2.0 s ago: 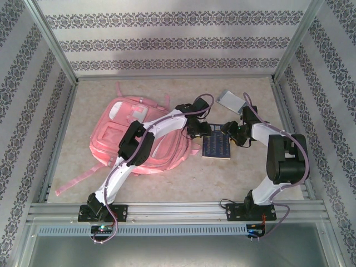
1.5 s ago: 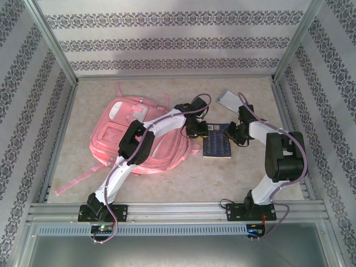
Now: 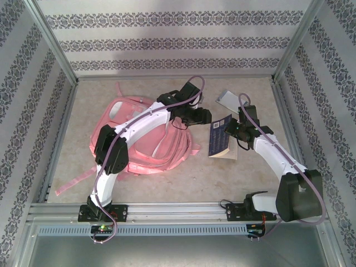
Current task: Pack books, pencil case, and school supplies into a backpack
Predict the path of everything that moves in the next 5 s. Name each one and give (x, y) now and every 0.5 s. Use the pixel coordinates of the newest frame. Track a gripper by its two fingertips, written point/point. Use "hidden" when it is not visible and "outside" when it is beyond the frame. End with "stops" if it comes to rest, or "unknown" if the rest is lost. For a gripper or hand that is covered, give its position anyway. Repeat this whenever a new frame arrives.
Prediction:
dark blue book: (221, 137) (216, 130) (204, 124) (202, 123) (194, 117) (183, 107) (179, 101) (179, 101) (179, 102) (195, 106) (206, 115)
robot's left gripper: (201, 124)/(211, 122) (184, 128)/(195, 125) (193, 123)/(202, 118) (199, 116)/(201, 115) (195, 112)/(195, 111) (177, 102)/(178, 101) (175, 98)/(175, 97) (174, 99)/(174, 98) (174, 99)/(174, 98) (172, 107)/(176, 102) (166, 129)/(176, 129)
robot's right gripper: (230, 127)/(230, 127) (226, 121)/(226, 121) (217, 115)/(217, 115) (215, 113)/(215, 114) (214, 113)/(221, 120) (208, 114)/(214, 122) (193, 112)/(194, 121) (186, 102)/(187, 106) (185, 105)/(186, 107) (196, 108)/(197, 109) (220, 122)/(221, 124)

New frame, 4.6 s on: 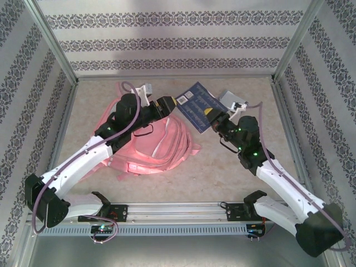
pink backpack: (141, 136) (141, 136) (141, 136) (143, 135) (144, 134) (147, 132) (150, 128) (154, 122) (171, 119) (175, 122) (175, 123)
dark blue book: (200, 107) (207, 116) (214, 126) (215, 128) (214, 130) (204, 135) (185, 147) (180, 148) (186, 147) (215, 136) (202, 135)
robot's left gripper: (169, 106)/(177, 102) (165, 134)/(174, 135) (166, 138)/(172, 139) (168, 142)/(169, 142) (165, 130)/(166, 130) (153, 115)/(153, 115) (159, 106)/(159, 106) (169, 93)/(169, 93) (183, 94)/(183, 94) (176, 96)/(176, 96) (176, 97)/(176, 96)
robot's right gripper: (205, 110)/(206, 111) (222, 125)/(223, 126) (221, 127)/(222, 129) (220, 129)/(221, 130) (220, 130)/(221, 131) (208, 134)/(209, 135) (187, 150)/(188, 150) (183, 148)/(184, 148) (189, 147)/(191, 147) (217, 139)/(219, 139) (200, 132)/(201, 133)

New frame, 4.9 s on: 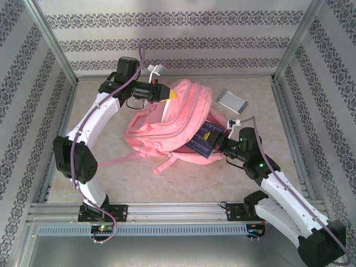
pink backpack: (175, 122) (174, 123) (169, 120) (160, 119) (144, 118) (132, 117) stops
small white notebook: (232, 102) (232, 102) (232, 102) (232, 102) (232, 102) (232, 102) (232, 102) (233, 101) (234, 103) (221, 123) (214, 136)
robot's left gripper: (176, 96)/(176, 96) (176, 97)/(176, 97) (172, 93)/(172, 93) (160, 97)/(160, 97) (154, 107)/(155, 107) (158, 118)/(166, 116) (154, 113)/(162, 111) (153, 115)/(161, 113) (150, 111)/(159, 110) (158, 108)/(170, 107) (183, 129)/(194, 127)
robot's right gripper: (205, 136)/(205, 136) (177, 123)/(178, 124) (161, 112)/(172, 119) (183, 122)/(199, 124) (221, 90)/(237, 100) (217, 82)/(229, 88) (216, 96)/(224, 99) (219, 98)/(221, 99) (221, 105)/(222, 105) (211, 120)/(211, 120) (201, 130)/(208, 133)

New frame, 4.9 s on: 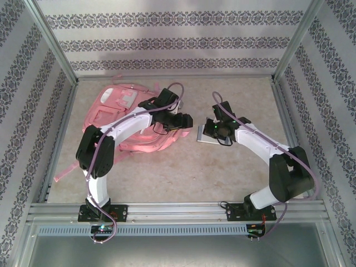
small white notebook: (214, 135) (211, 138) (211, 138) (212, 138) (212, 137) (209, 132) (205, 127) (197, 123) (193, 124) (192, 125) (193, 120)
robot's left gripper: (182, 128)/(193, 126) (192, 127)/(203, 124) (197, 134)/(207, 133) (198, 137)/(204, 137) (200, 137)/(202, 137) (202, 137)/(204, 137) (195, 140)/(202, 139) (186, 111)/(195, 117) (178, 120)/(184, 125) (185, 124)/(185, 125) (187, 119)/(187, 119)
robot's right gripper: (205, 130)/(206, 130) (212, 124)/(222, 129) (218, 131)/(227, 137) (219, 136)/(227, 143) (219, 135)/(226, 141) (212, 128)/(217, 134) (215, 132)/(216, 134) (197, 123)/(199, 123) (195, 127)/(197, 126) (195, 127)/(196, 126) (202, 119)/(209, 119)

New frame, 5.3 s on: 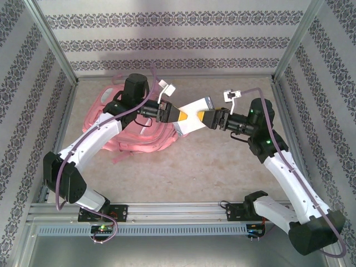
pink backpack: (133, 118) (133, 118) (133, 118) (133, 118) (133, 118) (133, 119) (144, 123) (161, 130) (171, 133) (171, 133) (169, 130)
small white notebook: (193, 117) (200, 120) (208, 124) (213, 130) (213, 133) (216, 133) (222, 134) (216, 136) (203, 136) (188, 130) hidden
robot's left gripper: (186, 118)/(186, 118) (184, 127)/(183, 128) (180, 123)/(182, 126) (151, 112)/(160, 113) (155, 115)/(162, 116) (160, 118)/(160, 118) (168, 114)/(168, 114) (175, 107)/(175, 107) (172, 103)/(173, 103) stops
robot's right gripper: (198, 114)/(204, 112) (192, 128)/(194, 125) (203, 122)/(204, 122) (212, 128)/(214, 129) (212, 131)/(214, 132) (213, 131)/(215, 132) (221, 132)/(223, 133) (220, 135)/(222, 137) (202, 136)/(204, 137) (182, 125)/(183, 127) (168, 115)/(170, 117)

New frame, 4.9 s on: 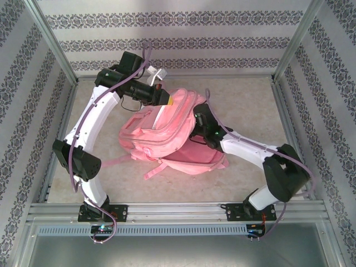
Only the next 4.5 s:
pink backpack: (171, 132) (163, 125) (165, 126) (165, 128) (169, 132) (174, 129) stops
robot's left gripper: (173, 103)/(173, 103) (170, 100)/(171, 100) (171, 100)/(172, 100) (173, 102)/(173, 101) (192, 112)/(192, 112) (197, 108)/(197, 108) (197, 110)/(198, 110) (197, 109)/(197, 109) (194, 111)/(197, 108) (161, 118)/(170, 113)
robot's right gripper: (170, 119)/(172, 121) (156, 105)/(164, 113) (163, 110)/(174, 117) (189, 119)/(201, 121) (197, 140)/(203, 139) (181, 164)/(189, 162) (179, 166)/(189, 164) (183, 162)/(186, 161) (186, 160)/(186, 160) (181, 160)/(182, 160)

